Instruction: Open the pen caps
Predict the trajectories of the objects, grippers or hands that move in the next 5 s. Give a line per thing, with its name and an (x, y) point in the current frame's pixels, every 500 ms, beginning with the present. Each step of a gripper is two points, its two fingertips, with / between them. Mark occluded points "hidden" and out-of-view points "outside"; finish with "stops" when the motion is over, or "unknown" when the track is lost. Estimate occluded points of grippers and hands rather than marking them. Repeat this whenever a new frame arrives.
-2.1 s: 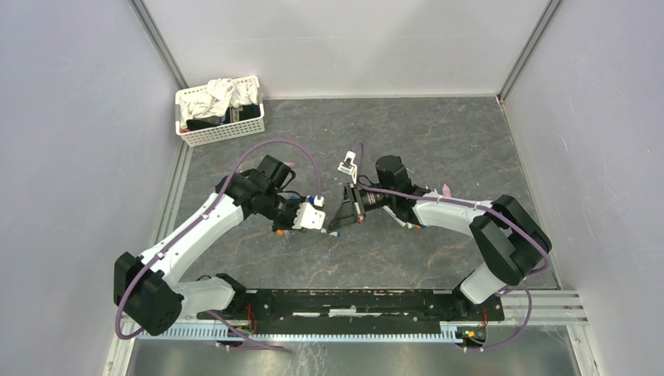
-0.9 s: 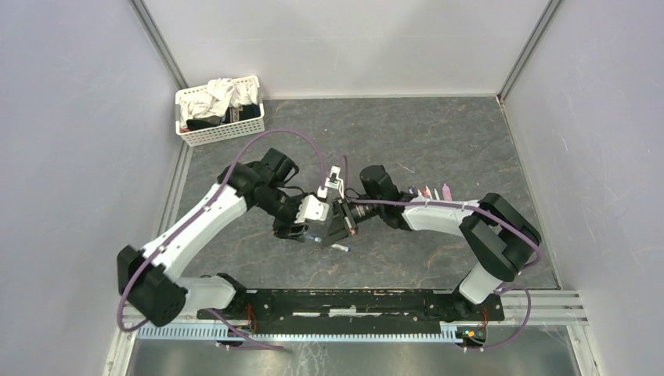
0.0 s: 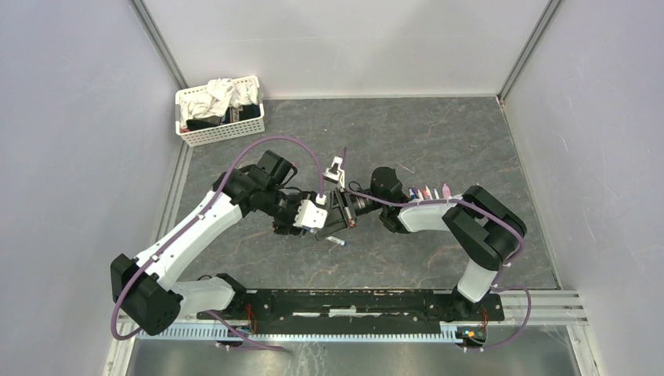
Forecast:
white pen with blue ends: (324, 236) (323, 231) (322, 230) (320, 230) (318, 230) (374, 274) (352, 244) (330, 235) stops
robot's left gripper: (312, 214)/(305, 234) (308, 226)/(307, 229) (309, 226)/(308, 229) (309, 232)/(308, 235) (304, 227)/(303, 230) (262, 197)/(262, 197) (295, 220)/(294, 221) (317, 218)/(306, 238) (310, 224)/(309, 225) stops
robot's right gripper: (316, 237)/(316, 237) (314, 232)/(314, 232) (306, 244)/(307, 243) (304, 243)/(304, 243) (300, 241)/(301, 241) (359, 280)/(359, 279) (339, 252)/(339, 251) (314, 243)/(315, 243) (305, 241)/(306, 240) (315, 242)/(315, 241) (317, 241)/(317, 241)

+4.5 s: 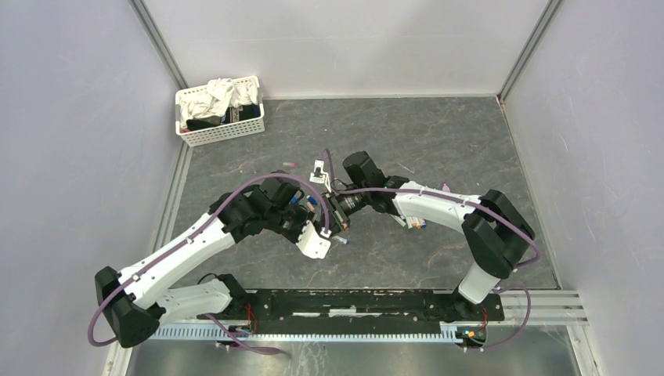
white pen with blue ends: (327, 234) (326, 233) (325, 232) (322, 231) (317, 231) (353, 246) (346, 248) (336, 242) (326, 234) (324, 236) (366, 268)
robot's left gripper: (314, 224)/(313, 225) (314, 223)/(313, 226) (315, 224)/(314, 226) (314, 225)/(313, 227) (307, 224)/(306, 226) (274, 190)/(274, 190) (305, 213)/(297, 226) (321, 225)/(312, 239) (318, 224)/(317, 227) (307, 219)/(306, 221) (304, 207)/(304, 207)
robot's right gripper: (315, 242)/(316, 241) (317, 242)/(317, 241) (313, 241)/(314, 240) (311, 240)/(312, 240) (305, 237)/(306, 237) (353, 269)/(353, 268) (343, 264)/(343, 264) (317, 242)/(318, 242) (315, 241)/(316, 240) (311, 240)/(311, 239) (359, 276)/(360, 276)

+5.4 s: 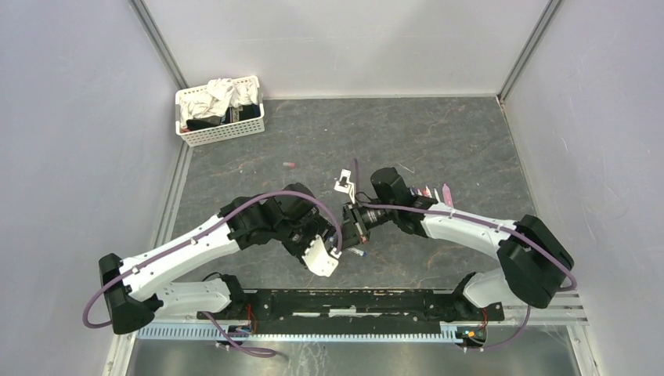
white pen with blue ends: (343, 245) (336, 238) (329, 235) (328, 234) (371, 260) (354, 245) (340, 237) (332, 231) (341, 229) (362, 234) (349, 240)
robot's left gripper: (325, 224)/(312, 244) (325, 226)/(323, 229) (316, 224)/(314, 227) (314, 224)/(313, 227) (294, 193)/(294, 193) (326, 216)/(316, 232) (332, 219)/(327, 229) (321, 222)/(321, 223) (315, 218)/(314, 219) (336, 223)/(336, 223) (332, 221)/(331, 222)
robot's right gripper: (331, 251)/(332, 250) (325, 243)/(325, 243) (314, 239)/(314, 239) (313, 238)/(314, 238) (364, 273)/(364, 272) (343, 253)/(343, 252) (325, 239)/(325, 239) (317, 235)/(318, 233) (312, 231)/(312, 231) (344, 242)/(344, 241) (334, 247)/(335, 244)

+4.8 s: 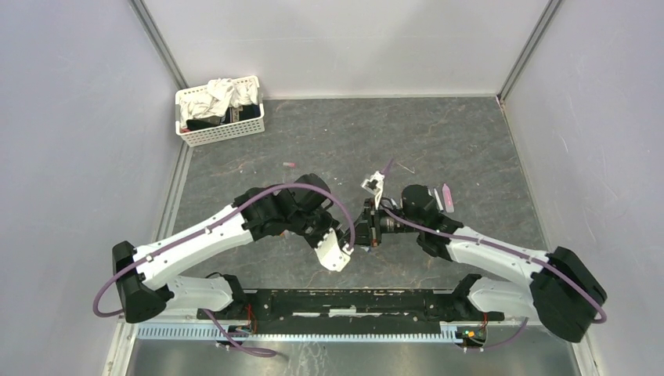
white pen with blue ends: (353, 242) (341, 236) (341, 236) (343, 237) (343, 238) (341, 237) (336, 234) (353, 253) (370, 254) (385, 230) (393, 216)
robot's left gripper: (334, 223)/(333, 224) (326, 218)/(325, 219) (328, 221)/(327, 222) (327, 222)/(326, 223) (331, 218)/(322, 232) (329, 223)/(328, 224) (321, 222)/(320, 223) (310, 214)/(309, 216) (307, 193)/(306, 195) (310, 213)/(309, 214) (307, 221)/(307, 225)
robot's right gripper: (340, 242)/(340, 241) (327, 245)/(328, 244) (325, 241)/(327, 239) (327, 243)/(330, 240) (330, 241)/(330, 241) (328, 242)/(329, 242) (320, 236)/(321, 236) (314, 231)/(314, 231) (372, 285)/(372, 285) (379, 223)/(380, 223) (392, 207)/(393, 207)

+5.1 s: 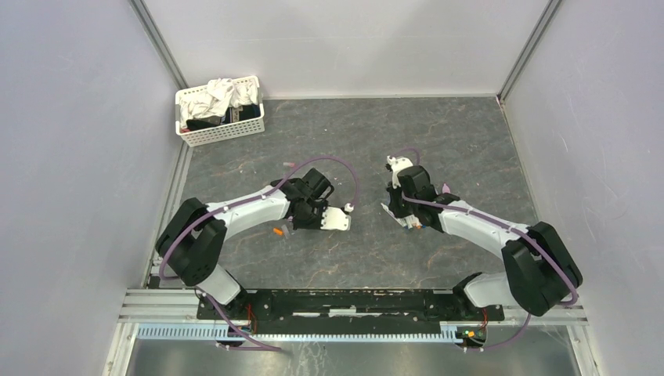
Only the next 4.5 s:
robot's left gripper: (309, 220)/(308, 226) (319, 194)/(318, 221) (306, 162)/(313, 191) (280, 142)/(295, 169) (246, 120)/(273, 137) (246, 162)/(272, 172) (255, 179)/(279, 186) (247, 190)/(272, 195) (240, 172)/(267, 175) (241, 174)/(267, 177)
robot's right gripper: (392, 206)/(393, 205) (388, 199)/(389, 198) (386, 200)/(391, 197) (390, 202)/(393, 201) (390, 177)/(418, 168) (462, 176)/(493, 185) (465, 204)/(495, 212) (452, 195)/(483, 199) (458, 180)/(490, 185) (455, 180)/(487, 184)

